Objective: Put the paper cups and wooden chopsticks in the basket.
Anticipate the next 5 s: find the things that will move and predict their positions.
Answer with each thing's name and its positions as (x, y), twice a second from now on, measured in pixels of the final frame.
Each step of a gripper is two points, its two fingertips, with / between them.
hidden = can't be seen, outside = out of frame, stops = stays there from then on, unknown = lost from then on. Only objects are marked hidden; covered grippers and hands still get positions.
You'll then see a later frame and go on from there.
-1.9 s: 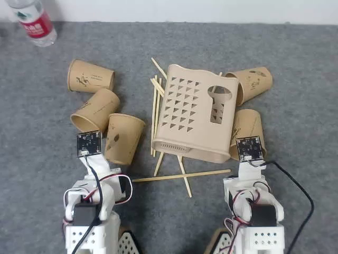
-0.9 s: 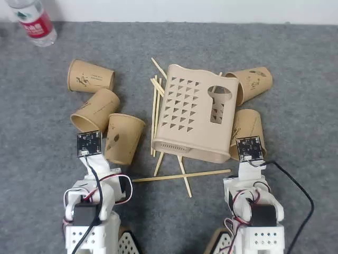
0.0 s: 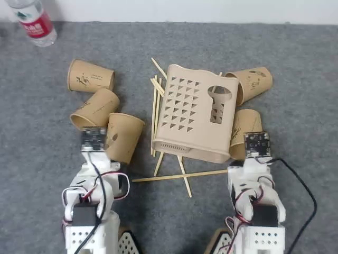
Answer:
beige plastic basket: (195, 113) (195, 113) (195, 113) (195, 113) (195, 113) (195, 114) (195, 114) (192, 118) (189, 124) stops
wooden chopstick: (168, 136) (168, 136) (168, 136) (168, 136) (168, 136) (167, 136) (167, 137) (163, 139) (156, 143) stops
right gripper: (243, 159)/(250, 158) (255, 133)/(270, 129) (258, 110)/(278, 105) (248, 92)/(267, 87) (238, 75)/(257, 68) (231, 78)/(249, 69) (225, 86)/(243, 74) (220, 95)/(237, 80) (216, 102)/(232, 86) (213, 105)/(227, 90) (213, 105)/(221, 95)

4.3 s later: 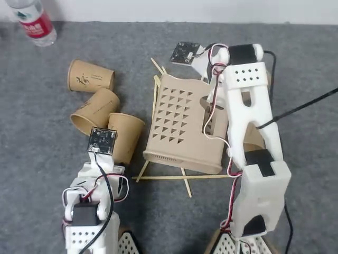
beige plastic basket: (188, 124) (188, 124) (187, 124) (186, 124) (186, 111) (189, 83) (210, 73) (256, 77) (301, 80) (329, 88) (330, 100)
brown paper cup: (251, 135) (251, 135) (251, 135) (251, 135) (252, 135) (256, 136) (259, 137) stops
wooden chopstick: (156, 143) (156, 143) (155, 142) (152, 139) (146, 135) (140, 132) stops
right gripper: (213, 105)/(229, 87) (213, 105)/(223, 93) (213, 105)/(219, 96) (212, 104)/(219, 96) (213, 94)/(219, 87) (212, 75)/(219, 68) (210, 67)/(217, 60) outside outside outside outside

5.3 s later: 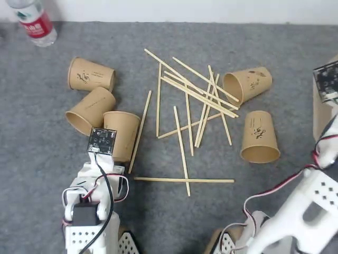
beige plastic basket: (329, 103) (323, 103) (318, 105) (314, 107) (310, 108) (307, 108) (304, 107) stops
right gripper: outside (331, 114)/(337, 111) (321, 117)/(327, 113) (313, 119)/(320, 114) (305, 121)/(312, 115) (298, 122)/(310, 110) (291, 123)/(309, 106) (291, 124)/(312, 106) (299, 131)/(320, 114) (316, 145)/(332, 135) outside

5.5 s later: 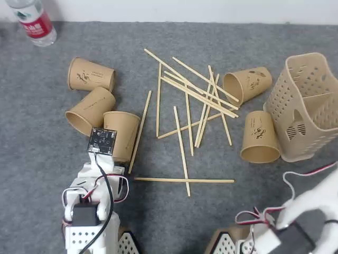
right gripper: outside outside outside (315, 128)/(336, 132) (283, 141)/(304, 138) (250, 150)/(271, 140) (249, 140)/(270, 131) (245, 135)/(266, 127) (221, 153)/(242, 142) (229, 178)/(242, 158) (254, 158)/(271, 143)

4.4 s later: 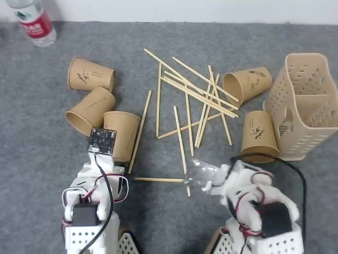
right gripper: (224, 183)/(237, 161) (249, 162)/(265, 146) (260, 158)/(278, 139) (264, 157)/(282, 136) (262, 156)/(278, 134) (260, 153)/(273, 131) (259, 149)/(273, 129) (260, 145)/(272, 126) (262, 138)/(271, 121) (262, 137)/(270, 125) (264, 138)/(272, 129)

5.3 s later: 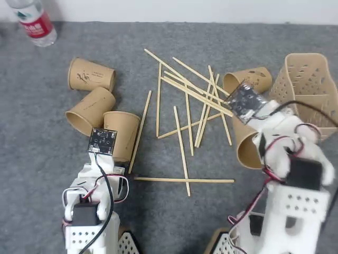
beige plastic basket: (302, 106) (302, 106) (302, 106) (302, 106) (302, 106) (302, 106) (298, 106) (295, 105) stops
brown paper cup: (253, 138) (268, 131) (311, 127) (324, 123) (327, 121) (325, 114) (318, 104) (312, 94) (305, 84) (306, 93) (307, 100)
right gripper: (267, 135)/(274, 126) (284, 129)/(291, 120) (325, 126)/(330, 117) (335, 125)/(337, 115) (336, 125)/(337, 115) outside outside outside (324, 93)/(327, 85) (324, 100)/(329, 91) (324, 106)/(330, 96)

